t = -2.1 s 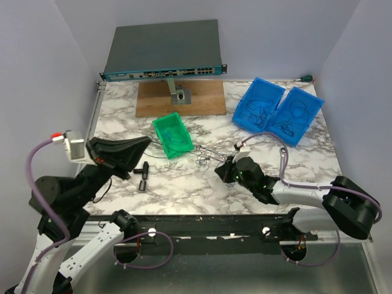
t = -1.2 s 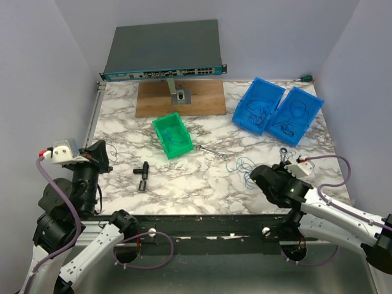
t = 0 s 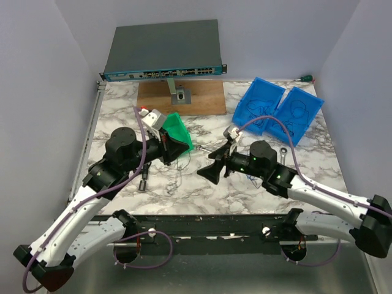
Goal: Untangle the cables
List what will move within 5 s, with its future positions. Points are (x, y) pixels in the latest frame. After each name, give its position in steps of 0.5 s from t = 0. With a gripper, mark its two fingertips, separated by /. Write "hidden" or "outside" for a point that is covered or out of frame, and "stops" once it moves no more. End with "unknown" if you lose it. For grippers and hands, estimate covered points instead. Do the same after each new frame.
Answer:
thin black cable: (176, 178) (196, 184) (223, 164) (263, 129) (288, 115) (290, 125) stops
thin blue cable: (249, 168) (249, 168) (249, 168) (249, 168) (249, 168) (249, 168) (249, 168) (249, 168) (243, 169) (229, 173) (228, 174)
thin dark purple cable: (257, 168) (257, 168) (257, 168) (257, 168) (257, 168) (257, 168) (257, 168) (257, 169) (253, 170) (239, 169) (248, 154)
robot's left gripper: (189, 146)/(189, 146) (201, 147)/(201, 147) (181, 147)/(196, 156) (175, 154)/(192, 162) (178, 154)/(193, 164) (180, 155)/(196, 166) (186, 158)/(200, 169) (189, 158)/(202, 170) (189, 158)/(202, 170) (194, 160)/(206, 172) (199, 162)/(212, 173)
robot's right gripper: (198, 171)/(208, 156) (192, 165)/(192, 165) (213, 143)/(214, 143) (268, 105)/(268, 105) (294, 86)/(295, 86) (306, 78)/(323, 92) (269, 124)/(288, 134) (257, 154)/(274, 163) (253, 170)/(253, 170) (236, 167)/(236, 167) (252, 144)/(252, 144)

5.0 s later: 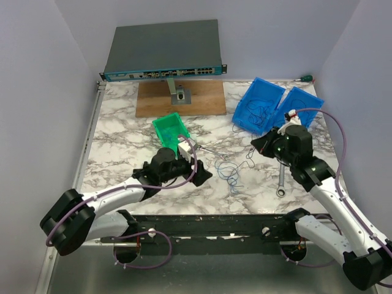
thin blue cable: (228, 174) (229, 173) (230, 173) (219, 175) (179, 153) (172, 139) stops
thin dark purple cable: (249, 153) (252, 152) (257, 151) (260, 151) (293, 125) (297, 115) (287, 113) (275, 104) (264, 87) (264, 78) (260, 111)
robot's left gripper: (199, 162)/(212, 174) (211, 165)/(226, 176) (215, 166)/(226, 174) (206, 176)/(206, 176) (164, 153)/(164, 153) (159, 144)/(159, 144) (167, 132)/(167, 132) (164, 136)/(167, 136) (157, 133)/(172, 132) (158, 141)/(179, 142) (155, 142)/(176, 144)
robot's right gripper: (253, 142)/(254, 142) (256, 137)/(256, 137) (260, 137)/(260, 137) (286, 127)/(287, 127) (308, 117)/(308, 118) (309, 109)/(310, 109) (290, 100)/(290, 100) (278, 95)/(278, 95) (267, 76)/(267, 77) (270, 63)/(270, 63) (263, 99)/(274, 107)

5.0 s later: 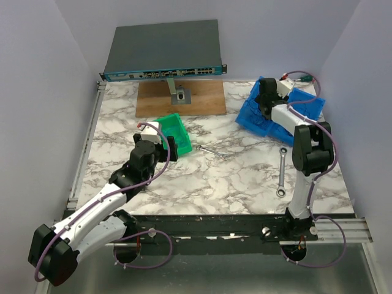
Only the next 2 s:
robot's left gripper: (155, 142)/(176, 144) (153, 140)/(175, 142) (143, 142)/(166, 145) (117, 139)/(138, 136) (120, 133)/(142, 132)
robot's right gripper: (263, 99)/(273, 107) (255, 92)/(273, 100) (254, 135)/(273, 134) (259, 139)/(278, 140) (267, 134)/(287, 138)

